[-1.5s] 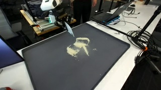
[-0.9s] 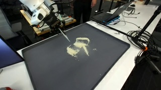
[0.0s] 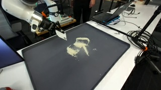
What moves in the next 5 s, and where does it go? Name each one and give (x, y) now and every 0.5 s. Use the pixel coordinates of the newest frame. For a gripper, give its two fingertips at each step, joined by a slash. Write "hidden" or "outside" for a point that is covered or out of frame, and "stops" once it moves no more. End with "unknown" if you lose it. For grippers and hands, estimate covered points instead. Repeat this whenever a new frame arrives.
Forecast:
white plastic scraper: (61, 35) (62, 33) (62, 32) (63, 31) (62, 32) (61, 34) (61, 35) (60, 35) (60, 32) (63, 27) (67, 22)
gripper: (63, 34)/(64, 33) (66, 31)/(66, 31) (67, 30)/(67, 29) (66, 29)/(66, 29) (66, 30)/(66, 30) (65, 32)/(65, 32) (65, 34)/(65, 33) (64, 35)/(64, 35) (63, 32)/(63, 32) (63, 29)/(64, 29) (65, 26)/(65, 25)

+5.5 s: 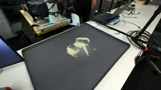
white plastic scraper: (74, 20) (79, 24) (82, 29) (82, 36) (82, 39) (82, 40) (82, 42) (82, 43) (80, 46) (78, 48) (76, 51)
gripper: (72, 23)/(72, 23) (76, 26)/(76, 26) (80, 31)/(80, 31) (79, 38)/(79, 38) (78, 40)/(78, 40) (80, 41)/(80, 41) (80, 43)/(80, 43) (79, 44)/(79, 44) (77, 47)/(77, 47) (75, 49)/(75, 49) (74, 51)/(74, 51)

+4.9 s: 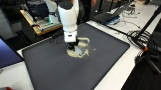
white plastic scraper: (77, 50) (75, 53) (72, 55) (72, 53) (74, 44) (78, 36) (83, 31) (83, 30) (83, 28) stops
gripper: (74, 51)/(74, 51) (73, 52)/(73, 52) (70, 55)/(70, 54) (69, 54)/(70, 54) (72, 45)/(72, 45) (75, 38)/(75, 38) (81, 34)/(81, 34) (81, 31)/(81, 31) stops

